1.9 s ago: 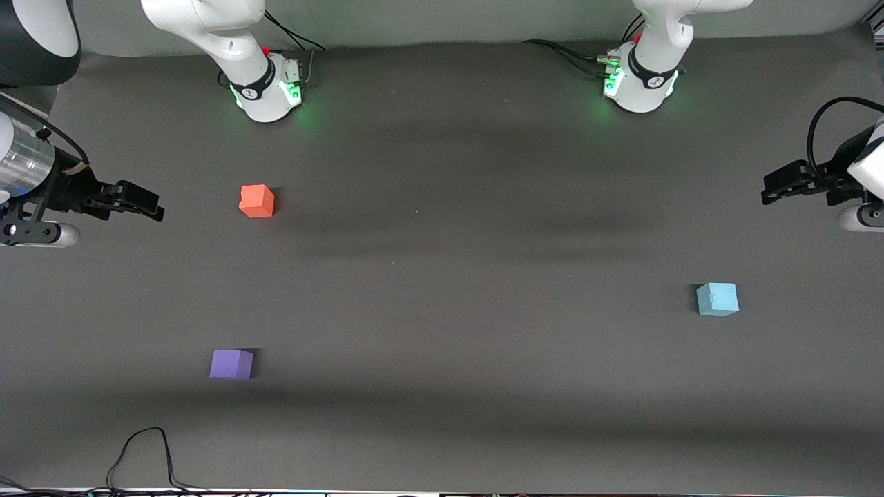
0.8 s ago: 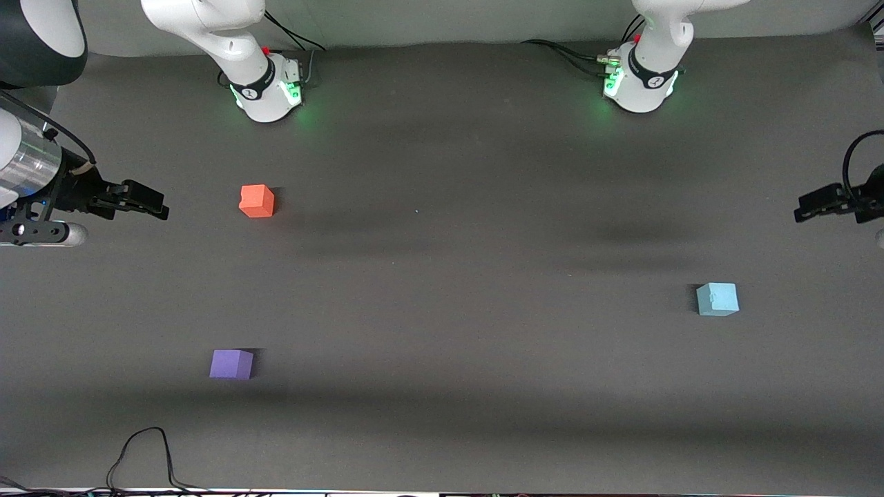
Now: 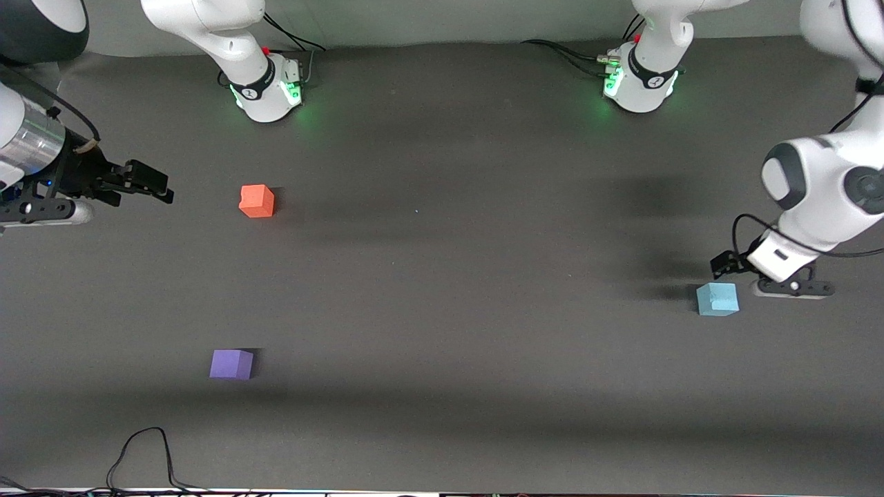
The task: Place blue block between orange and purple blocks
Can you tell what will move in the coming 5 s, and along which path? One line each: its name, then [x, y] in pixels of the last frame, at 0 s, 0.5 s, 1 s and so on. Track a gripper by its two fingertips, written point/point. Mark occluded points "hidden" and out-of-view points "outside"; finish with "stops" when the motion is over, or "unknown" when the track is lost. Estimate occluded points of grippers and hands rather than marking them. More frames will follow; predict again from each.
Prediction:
light blue block: [717, 298] [717, 298] [717, 298] [719, 299] [743, 294] [779, 265] [638, 244] hidden [406, 224] [408, 229] [409, 232]
robot's left gripper: [718, 276]/[760, 277] [699, 291]/[738, 293] [703, 302]/[743, 304] [709, 304]/[732, 305] [723, 302]/[746, 303] [782, 262]/[811, 263] [644, 256]/[672, 253] [434, 223]/[460, 219] [392, 224]/[414, 222] [397, 235]/[416, 233] [394, 240]/[422, 237]
robot's right gripper: [121, 201]/[170, 198] [128, 192]/[177, 186] [127, 193]/[175, 187] [128, 195]/[176, 189] [128, 196]/[177, 190] [126, 197]/[175, 190] [116, 206]/[167, 199] [113, 215]/[164, 208] [118, 220]/[168, 214] stops

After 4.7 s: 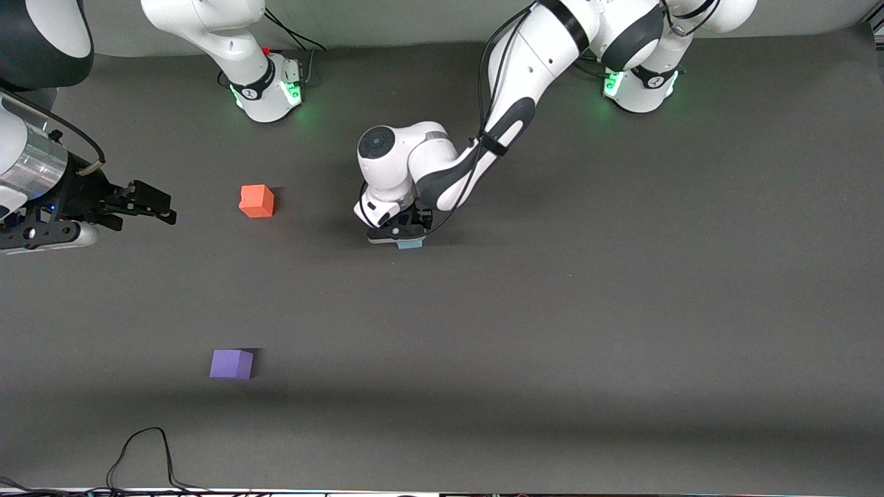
robot's left gripper: [398, 238]/[417, 237] [388, 241]/[423, 238] [431, 274]/[474, 265] [633, 286]/[679, 276] [757, 230]/[811, 226] [763, 203]/[820, 201] [753, 203]/[811, 202] [754, 202]/[812, 203] [753, 200]/[812, 203] [752, 200]/[812, 202] [759, 196]/[819, 199]
robot's right gripper: [123, 225]/[173, 219] [123, 225]/[172, 219] [122, 226]/[171, 221] [133, 226]/[182, 220] [262, 180]/[311, 180] [348, 162]/[397, 165] [378, 194]/[422, 197] [395, 208]/[434, 204] [393, 222]/[428, 216] [388, 233]/[422, 228] [393, 241]/[413, 239]

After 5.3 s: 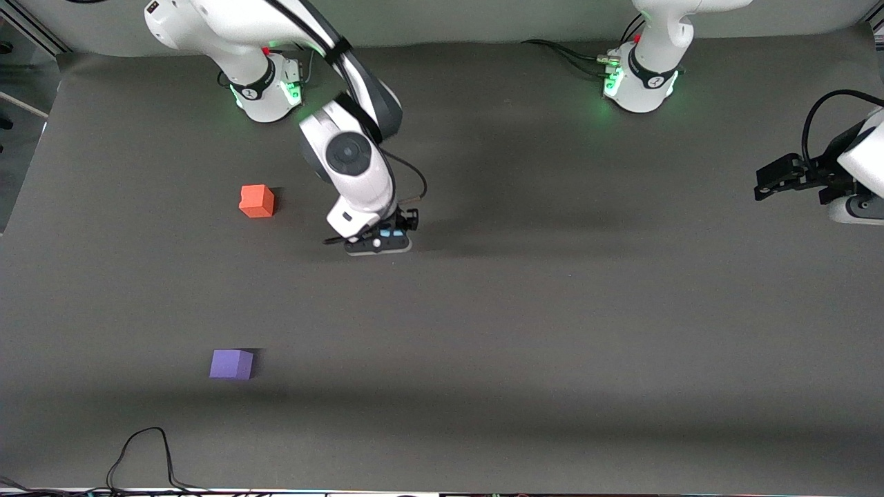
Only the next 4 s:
light blue block: [392, 232] [332, 186] [227, 206] [157, 217] [203, 257] [222, 271] [232, 277] [242, 283] [245, 284]
robot's right gripper: [382, 235]/[403, 233] [318, 183]/[346, 181] [214, 205]/[242, 203] [147, 218]/[173, 216] [191, 257]/[214, 256] [239, 284]/[259, 282] [235, 287]/[255, 285] [225, 288]/[259, 284] [192, 280]/[228, 274]

